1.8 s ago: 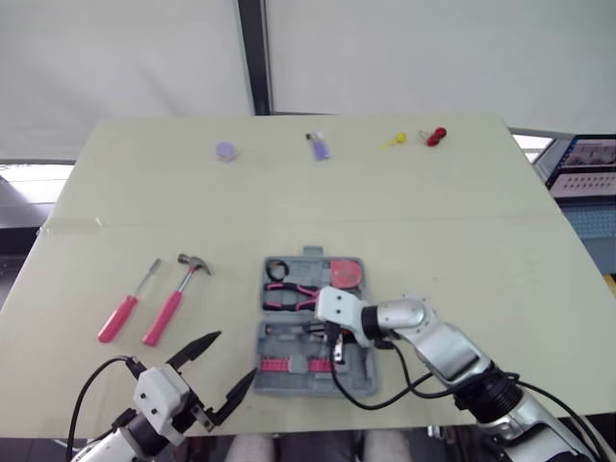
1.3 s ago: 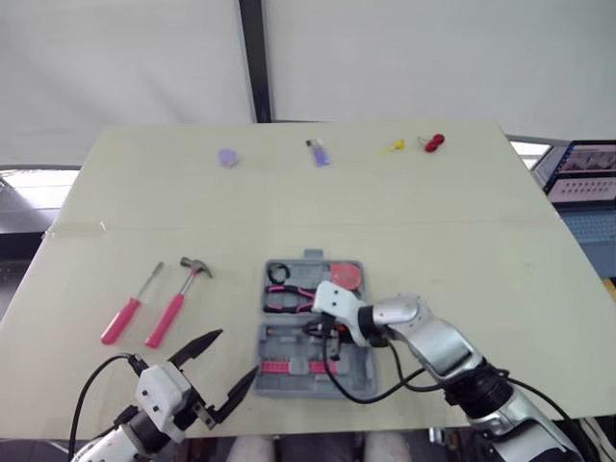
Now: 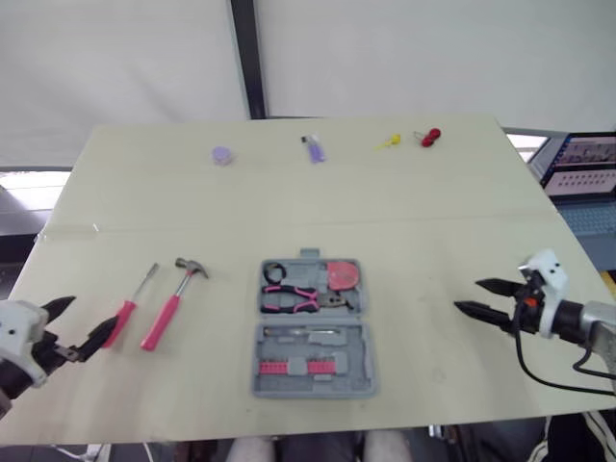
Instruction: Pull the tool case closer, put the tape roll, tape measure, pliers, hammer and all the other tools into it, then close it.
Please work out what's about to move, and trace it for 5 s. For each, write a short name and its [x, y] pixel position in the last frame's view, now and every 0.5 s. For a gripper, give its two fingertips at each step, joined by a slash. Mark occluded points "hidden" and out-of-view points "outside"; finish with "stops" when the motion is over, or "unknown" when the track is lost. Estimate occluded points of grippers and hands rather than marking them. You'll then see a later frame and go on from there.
pink-handled hammer: [172, 303] [172, 303] [172, 303] [173, 302] [172, 302] [171, 303] [173, 302] [175, 300] [190, 298] [225, 296] [260, 303]
left gripper: [76, 296]/[119, 317] [61, 301]/[107, 317] [46, 306]/[94, 317] [137, 280]/[175, 291] [169, 278]/[193, 283] [176, 278]/[196, 281] [181, 273]/[200, 276] [185, 270]/[198, 272] [207, 270]/[216, 273] [257, 272]/[266, 282] [301, 287]/[309, 299]
right gripper: [475, 282]/[453, 303] [485, 278]/[461, 299] [495, 273]/[469, 294] [384, 250]/[370, 287] [332, 244]/[325, 292] [322, 241]/[318, 288] [321, 239]/[318, 285] [324, 239]/[319, 284] [338, 243]/[334, 288] [371, 252]/[367, 297] [399, 266]/[396, 311]

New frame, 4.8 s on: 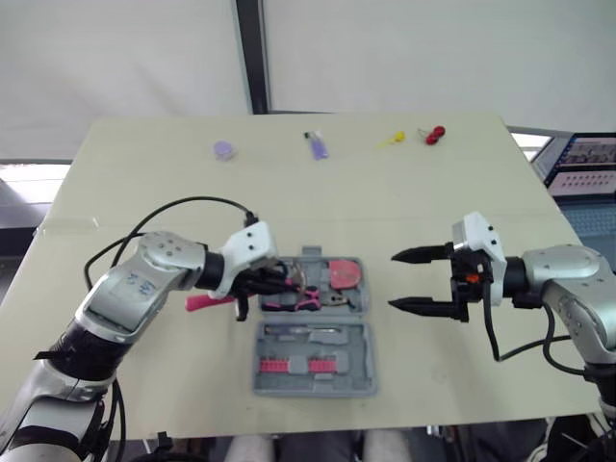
pink-handled hammer: [246, 295] [280, 317] [305, 335] [318, 341] [323, 343] stops
pink-handled screwdriver: [126, 305] [133, 300] [139, 295] stops
left gripper: [288, 273]/[296, 287] [321, 306]/[328, 318] [344, 331]/[348, 342] [357, 336]/[360, 346] [363, 339]/[366, 348] [361, 342]/[363, 352] [360, 343]/[362, 355] [361, 341]/[362, 358] [362, 339]/[362, 361] [364, 329]/[366, 343] [357, 327]/[359, 335]
right gripper: [391, 258]/[387, 302] [411, 277]/[410, 324] [421, 287]/[422, 335] [422, 289]/[424, 337] [426, 294]/[428, 341] [429, 295]/[429, 342] [428, 295]/[428, 341] [426, 294]/[425, 340] [424, 293]/[422, 339] [422, 292]/[420, 339] [419, 289]/[417, 336]

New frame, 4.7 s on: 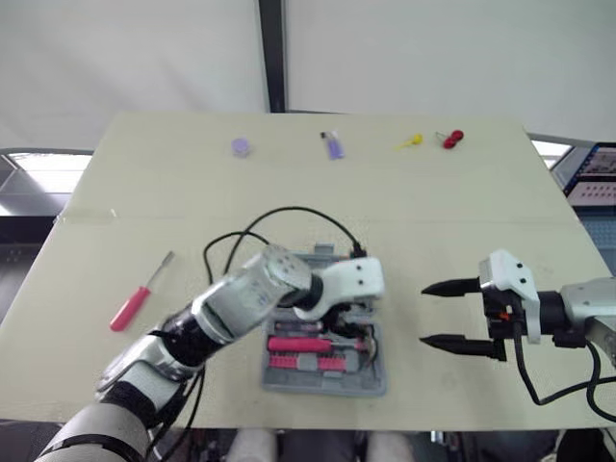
pink-handled screwdriver: [140, 295] [140, 295] [140, 295] [140, 295] [145, 296] [143, 298] [138, 300] [133, 303] [127, 308] stops
left gripper: [366, 324]/[368, 333] [352, 329]/[354, 337] [338, 334]/[340, 340] [328, 339]/[331, 344] [331, 342]/[333, 346] [327, 337]/[332, 355] [173, 284]/[201, 302] [74, 282]/[115, 295] [80, 294]/[119, 304] [115, 299]/[150, 310] [120, 304]/[154, 314]
right gripper: [421, 292]/[419, 339] [418, 287]/[415, 333] [416, 282]/[411, 328] [414, 278]/[410, 324] [418, 277]/[413, 322] [420, 272]/[415, 318] [465, 268]/[446, 296] [494, 272]/[466, 289] [469, 258]/[443, 280] [395, 238]/[381, 276] [365, 242]/[357, 286]

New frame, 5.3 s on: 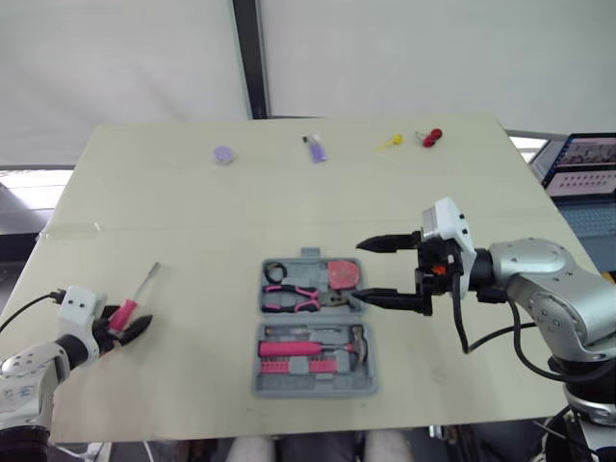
pink-handled screwdriver: [126, 308] [132, 306] [204, 275] [287, 341] [300, 362] [310, 376] [313, 377] [318, 377] stops
left gripper: [120, 306]/[153, 315] [131, 302]/[144, 306] [203, 268]/[212, 283] [283, 328]/[285, 350] [296, 350]/[300, 371] [305, 366]/[308, 386] [309, 367]/[312, 386] [314, 366]/[317, 386] [317, 366]/[320, 386] [318, 365]/[321, 388] [316, 357]/[323, 395]
right gripper: [355, 246]/[350, 294] [354, 247]/[348, 294] [377, 270]/[377, 318] [394, 301]/[394, 350] [403, 306]/[403, 357] [403, 310]/[403, 361] [406, 315]/[407, 366] stops

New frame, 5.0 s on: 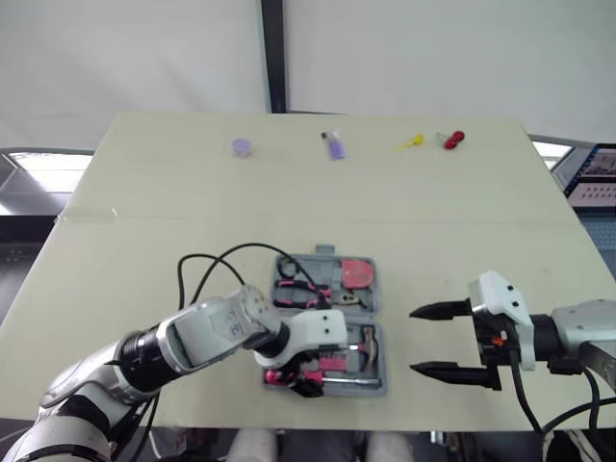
left gripper: [316, 357]/[323, 395] [309, 361]/[312, 367] [307, 372]/[310, 377] [308, 373]/[311, 379] [305, 351]/[310, 376] [218, 298]/[237, 327] [170, 278]/[193, 298] [185, 287]/[200, 301] [230, 301]/[238, 309] [275, 315]/[276, 318] [273, 320]/[274, 323]
right gripper: [409, 316]/[410, 366] [409, 304]/[409, 355] [410, 304]/[410, 355] [413, 302]/[412, 352] [418, 296]/[415, 342] [460, 287]/[445, 317] [475, 281]/[453, 302] [455, 277]/[435, 296] [412, 298]/[403, 309] [370, 319]/[371, 321] [367, 320]/[368, 323]

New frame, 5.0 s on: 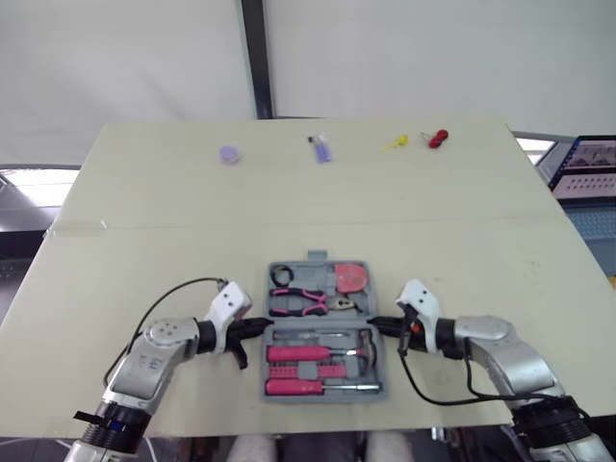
pink-handled hammer: [319, 353] [316, 366] [315, 376] [314, 380] [313, 380] [313, 379] [312, 380] [308, 380] [306, 379] stops
pink-handled screwdriver: [318, 387] [314, 401] [317, 413] [316, 419] [315, 418] [315, 418] [314, 418] [311, 419] [309, 418] [305, 418] [302, 418]
grey tool case: [322, 332] [320, 343] [319, 354] [319, 357] [318, 357] [317, 356] [317, 357] [313, 357] [310, 356] [307, 359] [304, 361]
left gripper: [273, 320]/[274, 323] [270, 331]/[270, 334] [269, 342]/[269, 345] [269, 346]/[269, 349] [258, 341]/[258, 344] [253, 355]/[253, 359] [274, 389]/[275, 394] [278, 391]/[279, 396] [275, 386]/[276, 390] [270, 375]/[271, 379] [267, 367]/[268, 371]
right gripper: [367, 320]/[368, 323] [366, 332]/[367, 335] [365, 339]/[366, 342] [365, 343]/[366, 346] [378, 331]/[376, 339] [380, 305]/[379, 317] [349, 295]/[358, 301] [338, 298]/[350, 303] [340, 299]/[351, 299] [346, 304]/[357, 294] [351, 309]/[362, 290]

